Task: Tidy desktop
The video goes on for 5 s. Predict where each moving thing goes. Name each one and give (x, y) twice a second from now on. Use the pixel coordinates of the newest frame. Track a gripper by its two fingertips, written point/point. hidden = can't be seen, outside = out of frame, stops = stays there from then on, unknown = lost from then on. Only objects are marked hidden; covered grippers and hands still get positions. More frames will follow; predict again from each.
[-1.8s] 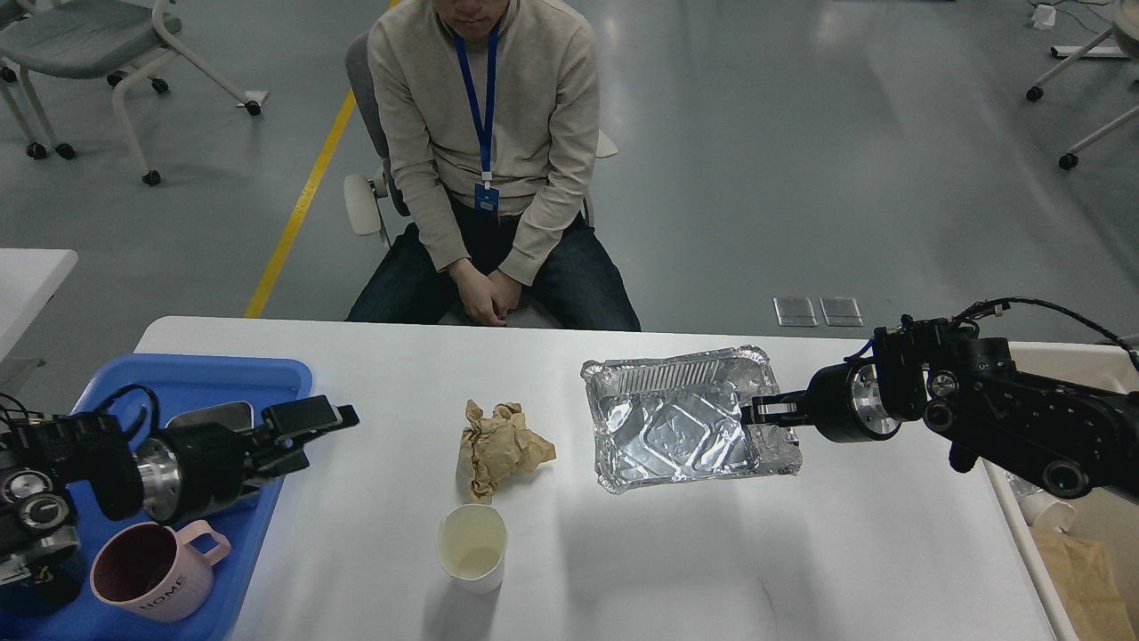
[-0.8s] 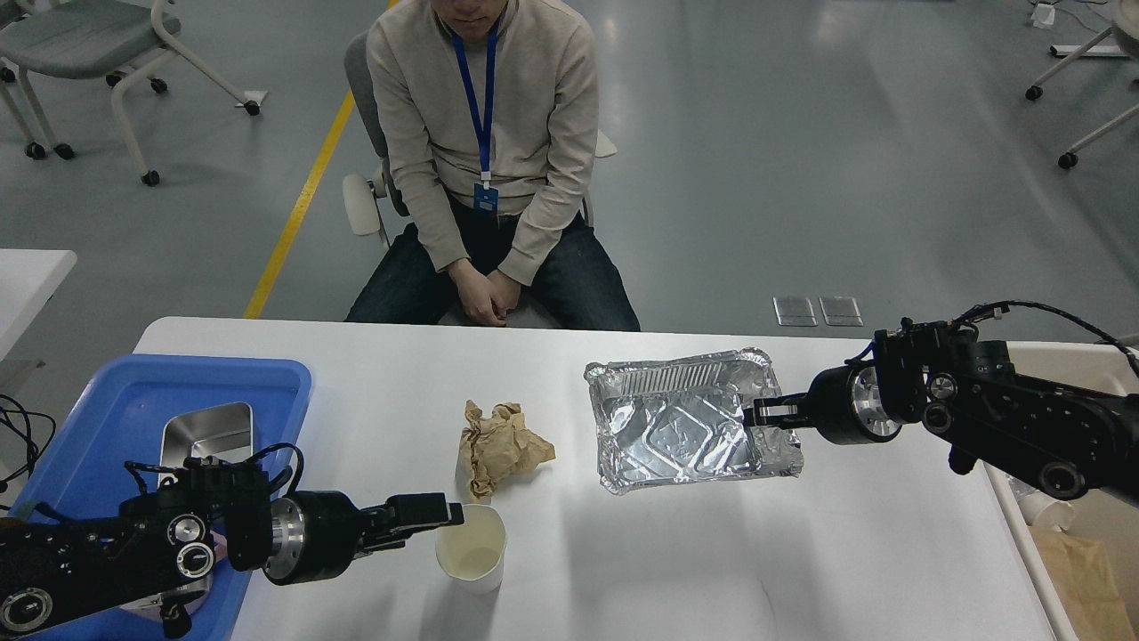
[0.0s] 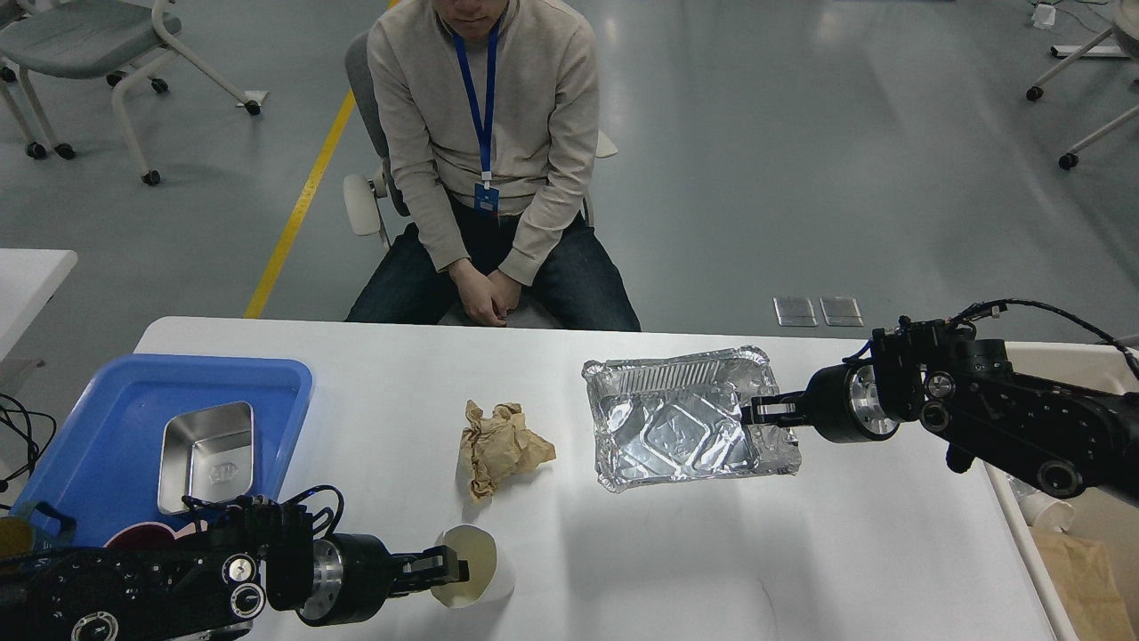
white paper cup: (473, 566) (471, 538) (439, 479) (434, 383) (561, 384) (688, 384) (698, 399) (674, 403) (673, 409) (688, 434) (687, 445)
robot's left gripper: (459, 567)/(459, 567) (452, 547)/(452, 547) (403, 484)/(403, 484) (408, 362)/(408, 362) (521, 306)/(521, 306) (663, 364)/(662, 364) (681, 397)/(679, 396) (659, 383)/(654, 382) (644, 393)/(636, 391) (702, 352)/(650, 348) (686, 278)/(634, 289)

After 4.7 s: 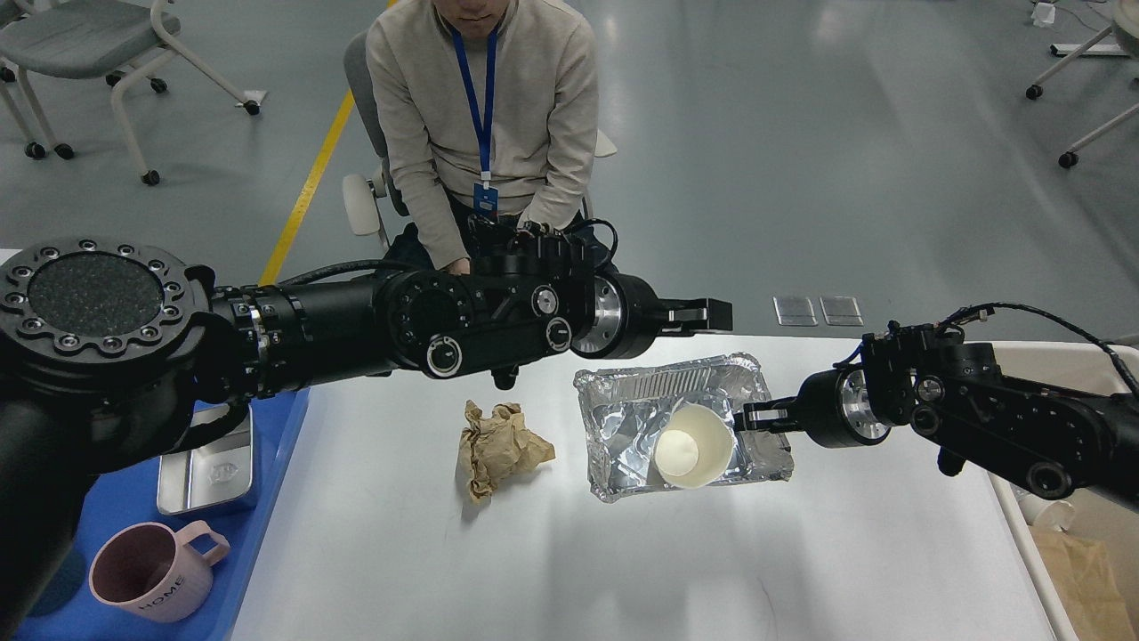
white paper cup: (694, 445) (690, 444) (696, 439) (702, 436) (706, 436) (706, 437) (711, 439) stops
aluminum foil tray: (683, 427) (690, 431) (696, 435) stops
robot's left gripper: (724, 318)/(671, 321) (629, 276)/(580, 291) (420, 303)/(375, 325) (256, 299)/(204, 326) (156, 320)/(103, 354) (199, 351)/(148, 384) (332, 386)/(283, 415) (431, 393)/(380, 424) (473, 409)/(423, 439) (505, 435)/(457, 461) (495, 464)/(483, 469)
robot's right gripper: (733, 426)/(733, 426) (741, 436)/(741, 436) (747, 441)/(747, 441) stops

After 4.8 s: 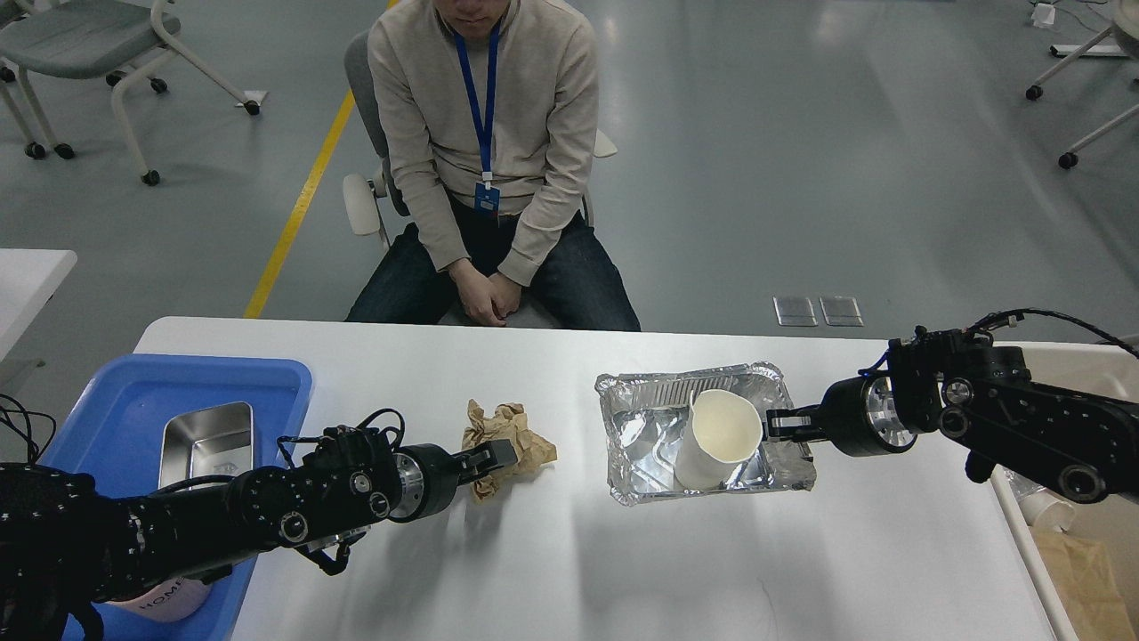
white paper cup: (717, 438) (714, 438) (721, 435) (722, 434) (724, 434) (724, 433) (724, 431) (722, 428) (727, 426) (734, 428) (755, 430)
crumpled brown paper: (504, 447) (502, 442) (421, 398) (409, 331) (472, 313) (564, 337) (623, 372) (641, 388) (654, 391) (663, 416) (681, 427)
aluminum foil tray: (705, 433) (703, 433) (707, 431) (707, 430) (709, 428) (712, 427) (710, 426) (708, 424) (707, 423) (710, 424) (730, 427)
robot's left gripper: (503, 457)/(479, 468) (494, 462)/(494, 462) (436, 414)/(436, 415) (400, 343)/(399, 344) (426, 301)/(425, 302) (553, 355)/(551, 356) (618, 382)/(616, 383) (631, 408)/(621, 409) (681, 393)/(623, 399) (640, 356)/(582, 370) (499, 186)/(467, 239)

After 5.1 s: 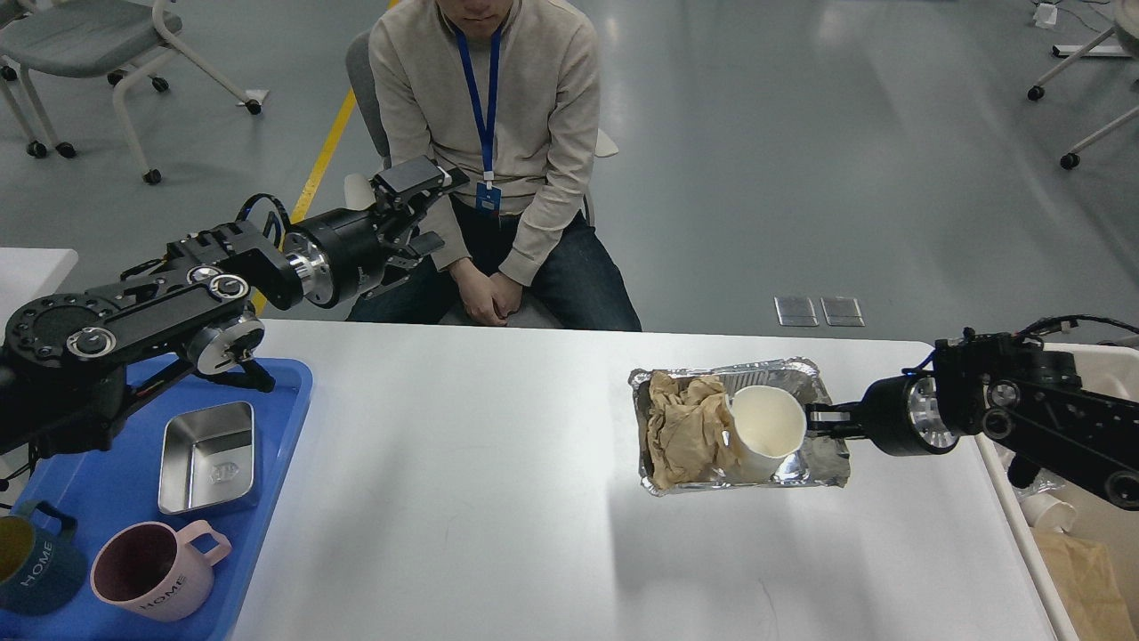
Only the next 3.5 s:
white paper cup: (763, 431) (906, 423) (1058, 430) (1131, 450) (1112, 500) (1070, 576) hidden hidden
crumpled brown paper: (689, 427) (839, 403) (1001, 390) (1089, 395) (1098, 450) (1076, 530) (1076, 555) (1080, 568)
aluminum foil tray: (739, 427) (881, 416) (1029, 418) (1109, 426) (1109, 476) (1080, 551) (1084, 562) (1084, 568)
robot's left gripper: (452, 173)/(431, 232) (333, 138)/(350, 205) (268, 162)/(296, 228) (252, 229)/(306, 280) (260, 256)/(324, 294) (256, 248)/(322, 287) (254, 260)/(318, 299) (270, 272)/(335, 307)
robot's right gripper: (797, 429)/(797, 429) (949, 429)/(949, 429) (1125, 473)/(1125, 473) outside outside outside (1088, 293)/(1061, 358) (960, 208)/(888, 250)

